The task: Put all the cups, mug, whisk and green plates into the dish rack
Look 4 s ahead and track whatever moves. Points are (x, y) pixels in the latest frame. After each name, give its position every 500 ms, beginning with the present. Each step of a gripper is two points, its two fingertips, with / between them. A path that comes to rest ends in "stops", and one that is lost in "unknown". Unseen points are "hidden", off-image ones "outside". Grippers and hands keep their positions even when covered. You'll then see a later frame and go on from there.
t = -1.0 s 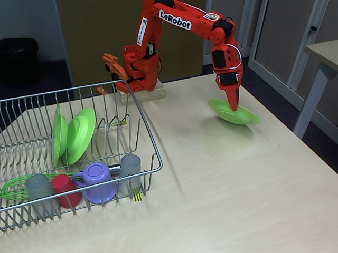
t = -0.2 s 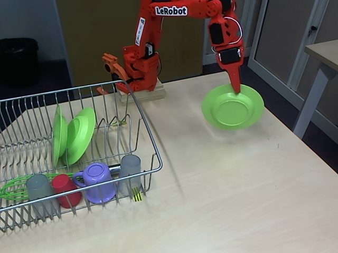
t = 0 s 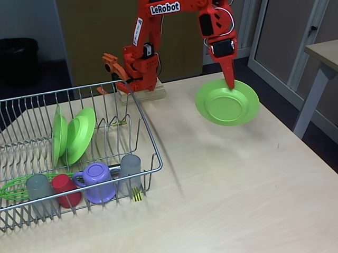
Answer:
green plate: (227, 102) (184, 92) (142, 90) (121, 107) (111, 115) (108, 123) (103, 126) (104, 128) (106, 130)
gripper: (232, 86)/(232, 86) (205, 56)/(205, 56) (138, 70)/(138, 70) (119, 92)/(119, 92) (112, 96)/(112, 96) (111, 103)/(111, 103) (106, 104)/(106, 104) (107, 105)/(99, 106) (116, 95)/(109, 94)

